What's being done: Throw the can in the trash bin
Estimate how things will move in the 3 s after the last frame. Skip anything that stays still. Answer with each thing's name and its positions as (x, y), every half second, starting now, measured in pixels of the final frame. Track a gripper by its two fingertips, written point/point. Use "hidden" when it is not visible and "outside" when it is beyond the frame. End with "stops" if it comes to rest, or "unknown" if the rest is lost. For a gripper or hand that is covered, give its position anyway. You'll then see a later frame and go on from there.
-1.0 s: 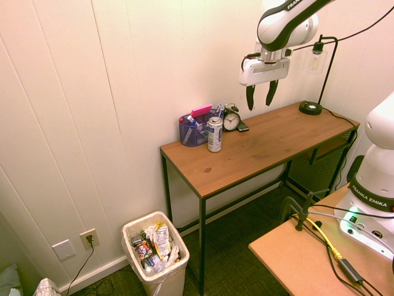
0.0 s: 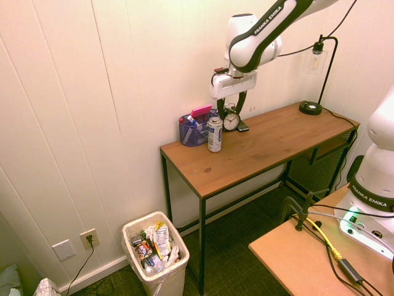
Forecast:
white and blue drink can: (215, 135) (215, 135) (215, 135) (215, 135) (209, 133) (179, 130) (156, 145)
robot gripper: (222, 119)/(238, 114) (214, 123)/(230, 117) (209, 130)/(225, 123) (208, 131)/(221, 125) (204, 129)/(216, 123) (173, 127)/(185, 121) (149, 142)/(161, 135)

